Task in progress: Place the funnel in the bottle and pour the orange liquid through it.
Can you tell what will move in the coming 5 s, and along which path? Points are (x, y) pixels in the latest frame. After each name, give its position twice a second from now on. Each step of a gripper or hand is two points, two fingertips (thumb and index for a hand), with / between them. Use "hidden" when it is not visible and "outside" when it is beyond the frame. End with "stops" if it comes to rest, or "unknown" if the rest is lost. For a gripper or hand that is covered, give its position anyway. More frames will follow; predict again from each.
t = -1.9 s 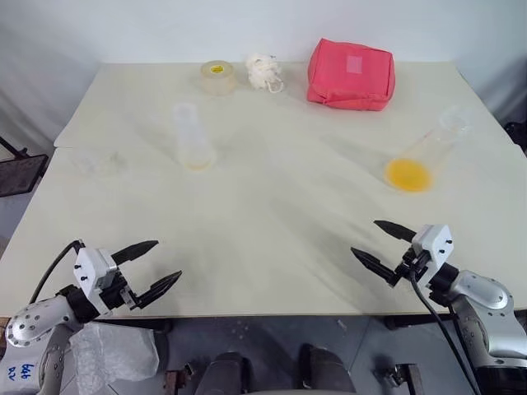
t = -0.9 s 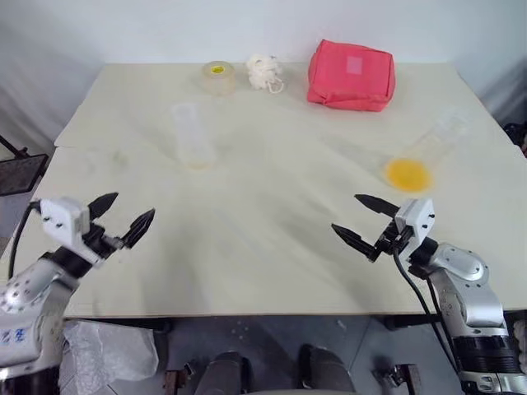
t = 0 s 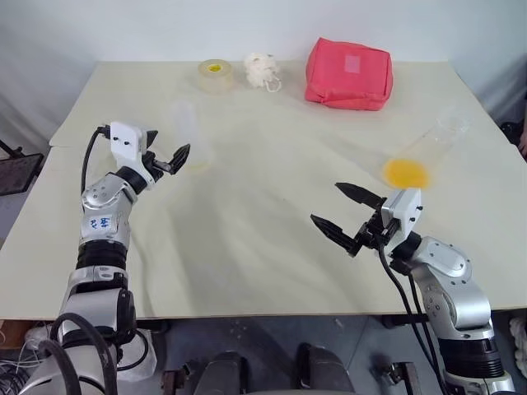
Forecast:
small translucent plastic flask: (193, 140) (193, 140) (193, 140) (191, 140) (225, 149) (282, 201) (289, 206) (284, 200) stops
left gripper: (158, 131)/(190, 144) (166, 118)/(198, 130) (171, 117)/(203, 128) (173, 118)/(200, 126) (216, 130)/(237, 146) (284, 174)/(294, 197) (291, 181)/(300, 204) (284, 178)/(297, 207) (249, 178)/(267, 207) (176, 184)/(203, 205) (102, 189)/(139, 203)
right gripper: (310, 215)/(334, 184) (310, 212)/(333, 181) (311, 206)/(336, 175) (313, 202)/(339, 171) (322, 203)/(346, 170) (335, 221)/(354, 187) (338, 224)/(358, 190) (338, 223)/(359, 189) (336, 223)/(356, 188) (329, 226)/(345, 190) (322, 230)/(334, 192)

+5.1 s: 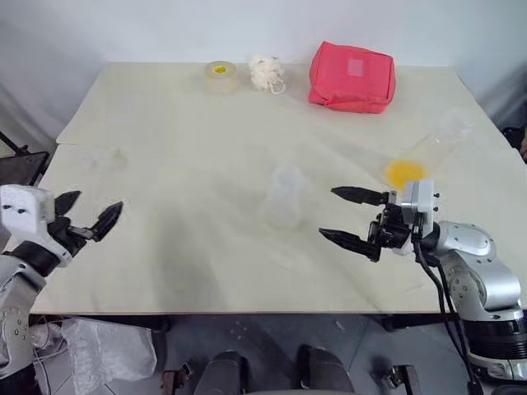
clear funnel: (98, 161) (98, 161) (98, 161) (98, 161) (99, 160) (101, 159) (132, 151) (192, 141) (245, 126) (261, 141) (277, 156)
left gripper: (82, 191)/(124, 202) (56, 177)/(100, 177) (69, 164)/(114, 163) (77, 161)/(114, 160) (90, 162)/(101, 161) (89, 164)/(97, 163) (124, 158)/(128, 160) (177, 146)/(180, 150) (224, 127)/(226, 132) (241, 137)/(241, 142) (258, 146)/(257, 151)
right gripper: (318, 229)/(330, 190) (305, 223)/(316, 179) (307, 229)/(318, 184) (311, 225)/(322, 181) (312, 224)/(324, 180) (311, 220)/(324, 176) (312, 216)/(325, 172) (316, 211)/(332, 167) (326, 215)/(345, 176) (329, 217)/(350, 179) (332, 219)/(356, 182)

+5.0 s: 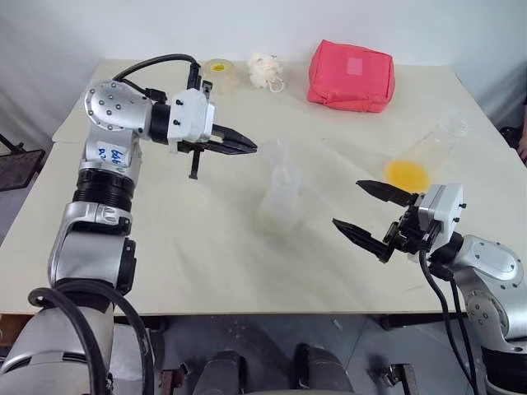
small translucent plastic flask: (282, 198) (282, 198) (282, 198) (282, 198) (282, 198) (276, 200) (274, 200) stops
clear funnel: (277, 156) (282, 162) (285, 167) (285, 167) (285, 167) (279, 168) (277, 168) stops
large clear flask: (425, 153) (425, 153) (425, 153) (425, 153) (425, 153) (420, 151) (418, 149) (409, 138) (381, 120) (338, 108) (334, 102)
left gripper: (258, 146)/(257, 151) (268, 149)/(264, 159) (287, 114)/(269, 171) (232, 132)/(242, 173) (222, 174)/(230, 210) (221, 174)/(230, 211) (220, 174)/(230, 211) (218, 173)/(227, 211) (219, 172)/(224, 210) (226, 167)/(230, 204) (225, 165)/(230, 202)
right gripper: (332, 219)/(356, 182) (333, 219)/(356, 183) (337, 221)/(362, 185) (399, 197)/(446, 182) (431, 161)/(479, 160) (427, 133)/(472, 134) (419, 125)/(459, 126) (405, 109)/(441, 106) (364, 95)/(389, 101) (307, 98)/(300, 141) (293, 109)/(295, 152)
human hand: (518, 151)/(522, 160) (518, 151)/(522, 160) (520, 151)/(524, 160) (520, 153)/(525, 161) (519, 151)/(523, 160) (512, 147)/(520, 160) (509, 144)/(513, 155) (506, 142)/(509, 152) stops

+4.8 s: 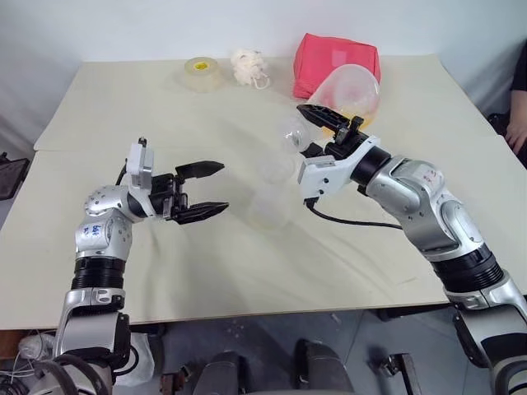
large clear flask: (336, 105) (331, 98) (329, 92) (328, 86) (326, 81) (324, 77) (323, 75) (333, 95) (373, 133) (394, 159) (404, 167)
left gripper: (225, 165)/(230, 203) (225, 163)/(230, 201) (225, 163)/(230, 201) (226, 164)/(229, 202) (227, 164)/(230, 203) (227, 164)/(230, 202) (227, 163)/(230, 201) (227, 161)/(230, 199) (222, 160)/(228, 193) (217, 162)/(229, 188) (214, 163)/(228, 188)
right gripper: (296, 107)/(296, 151) (288, 111)/(293, 152) (283, 112)/(292, 150) (282, 110)/(294, 145) (281, 112)/(295, 145) (279, 111)/(294, 141) (278, 109)/(293, 139) (305, 94)/(301, 133) (365, 108)/(394, 115) (382, 133)/(427, 131) (392, 137)/(442, 137)

